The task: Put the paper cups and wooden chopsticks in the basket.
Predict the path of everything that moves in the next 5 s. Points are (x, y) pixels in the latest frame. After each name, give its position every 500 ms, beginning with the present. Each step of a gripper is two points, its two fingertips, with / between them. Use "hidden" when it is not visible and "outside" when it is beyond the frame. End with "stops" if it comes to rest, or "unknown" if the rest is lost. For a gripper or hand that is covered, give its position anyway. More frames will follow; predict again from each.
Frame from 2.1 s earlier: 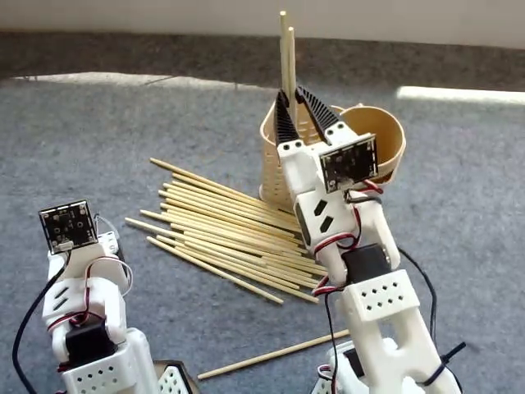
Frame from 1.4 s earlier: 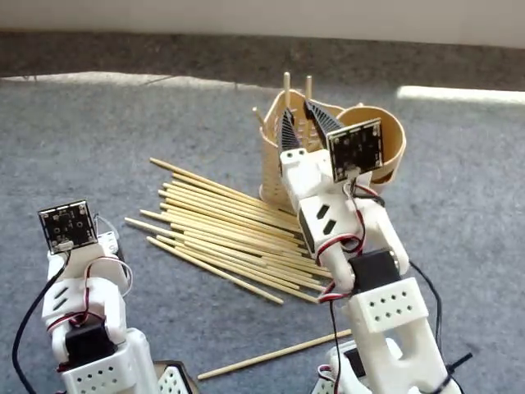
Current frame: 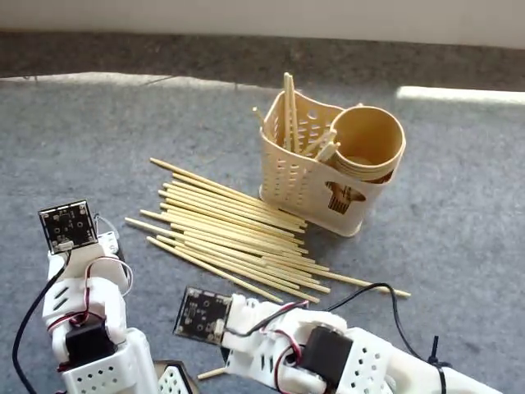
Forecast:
wooden chopstick: (276, 354) (276, 354) (276, 354) (278, 357) (278, 355) (278, 354) (279, 355) (279, 353) (271, 327) (253, 271) (252, 218)
right gripper: (244, 351)/(253, 330) (250, 361)/(256, 338) (256, 371)/(259, 346) (262, 363)/(262, 344) (263, 363)/(261, 347) (262, 362)/(261, 346) (264, 364)/(262, 351) (264, 360)/(264, 349) (258, 331)/(259, 321) (242, 273)/(246, 263) (241, 217)/(250, 210)

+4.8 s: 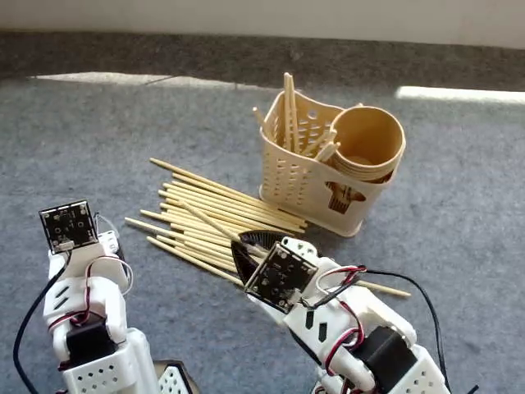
wooden chopstick: (244, 244) (264, 179) (284, 115) (303, 66) (319, 70) (310, 102) (311, 120) (312, 139) stops
left gripper: (98, 246)/(110, 245) (101, 245)/(112, 244) (103, 244)/(115, 243) (104, 244)/(116, 243) (108, 243)/(119, 243) (112, 242)/(124, 242) stops
right gripper: (233, 243)/(240, 235) (254, 178)/(265, 173) (275, 114)/(290, 110) (295, 64)/(309, 62) (312, 69)/(324, 69) (297, 111)/(310, 110) (281, 148)/(299, 141) (265, 185)/(288, 172) (238, 231)/(259, 215) (216, 272)/(233, 255) (218, 272)/(230, 254)

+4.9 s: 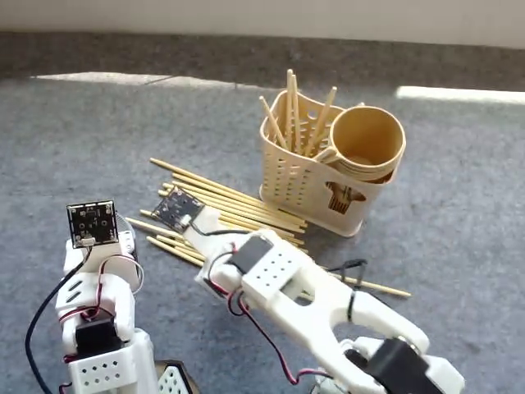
wooden chopstick: (215, 270) (215, 270) (215, 271) (219, 266) (224, 250) (255, 185) (304, 94) (299, 65) hidden hidden hidden
wooden chopstick: (196, 241) (196, 241) (196, 241) (199, 235) (201, 231) stops
right gripper: (218, 271)/(231, 253) (215, 277)/(226, 259) (216, 277)/(222, 265) (219, 271)/(225, 261) (224, 256)/(232, 248) (252, 191)/(262, 186) (294, 99)/(307, 99) (292, 63)/(304, 64) (283, 63)/(301, 58) (280, 75)/(307, 65) (251, 109)/(277, 95)

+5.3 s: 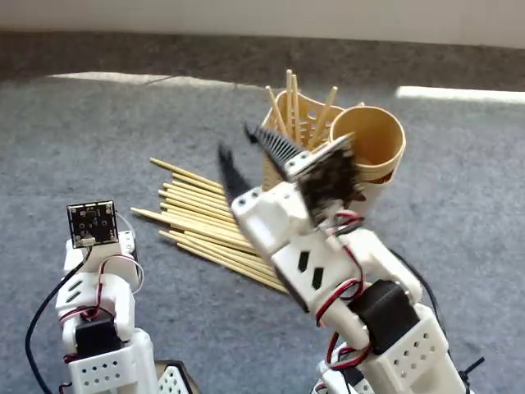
wooden chopstick: (229, 260) (229, 260) (229, 260) (228, 260) (227, 259) (225, 258) (224, 250) (227, 217) (230, 183) (246, 150) (271, 100)
wooden chopstick: (257, 268) (257, 268) (257, 268) (256, 268) (253, 271) (250, 273) (248, 270) (247, 244) (246, 217) (253, 181) (269, 123)
wooden chopstick: (246, 259) (246, 259) (246, 259) (246, 260) (243, 264) (241, 268) stops
left gripper: (112, 242)/(124, 242) (112, 242)/(124, 242) (112, 242)/(124, 242) (113, 242)/(124, 242) (114, 241)/(126, 241) (116, 239)/(127, 240) (118, 237)/(129, 238) (121, 234)/(132, 235) (124, 231)/(135, 233) (132, 221)/(143, 224) (135, 217)/(146, 220)
right gripper: (221, 145)/(245, 127) (221, 244)/(239, 230) (228, 267)/(239, 249) (230, 268)/(239, 252) (229, 268)/(238, 254) (229, 268)/(237, 257) (229, 262)/(237, 253) (230, 232)/(240, 224) (231, 202)/(243, 196) (239, 160)/(255, 158) (258, 112)/(279, 112)

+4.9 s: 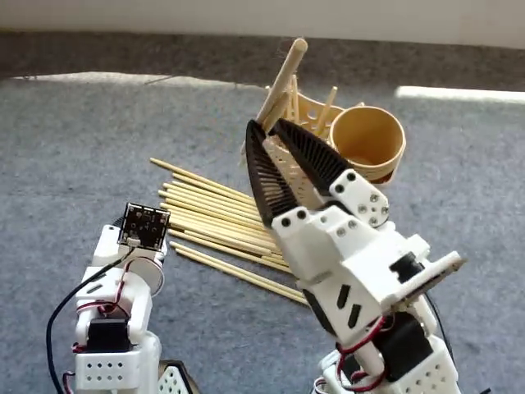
wooden chopstick: (267, 109) (284, 66) (297, 61) (311, 56) (317, 49) (312, 149) (310, 175) stops
wooden chopstick: (264, 131) (286, 92) (299, 85) (313, 79) (318, 68) hidden (310, 178) stops
right gripper: (253, 121)/(276, 122) (279, 74)/(294, 72) (292, 69)/(307, 69) (306, 65)/(320, 65) (311, 53)/(325, 53) (314, 59)/(337, 54) (319, 76)/(331, 72) (321, 149)/(327, 145) (328, 201)/(335, 198) (335, 232)/(342, 230) (338, 241)/(345, 239)

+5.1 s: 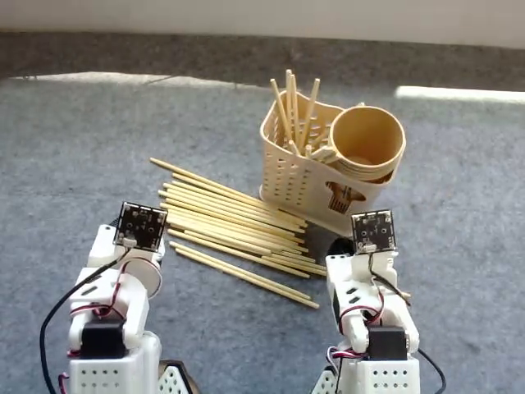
wooden chopstick: (247, 278) (247, 278) (247, 278) (247, 278) (249, 276) (232, 272) (231, 272) (226, 283) (221, 291) (227, 309) (227, 309)
wooden chopstick: (240, 271) (240, 271) (240, 271) (240, 271) (242, 268) (229, 268) (228, 268) (220, 279) (213, 288) (221, 307) (221, 307)
wooden chopstick: (239, 254) (239, 254) (239, 254) (239, 254) (239, 254) (238, 255) (231, 252) (232, 261) (233, 268) stops
wooden chopstick: (336, 277) (336, 277) (336, 277) (336, 277) (336, 277) (336, 262) (336, 262) (336, 267) (336, 270) stops
left gripper: (135, 217)/(145, 220) (168, 211)/(177, 217) (205, 250)/(213, 263) (215, 248)/(221, 274) (223, 248)/(229, 273) (226, 257)/(229, 274) (207, 257)/(211, 277) (206, 264)/(212, 286) (205, 269)/(213, 294) (220, 295)/(229, 310) (220, 295)/(229, 310)

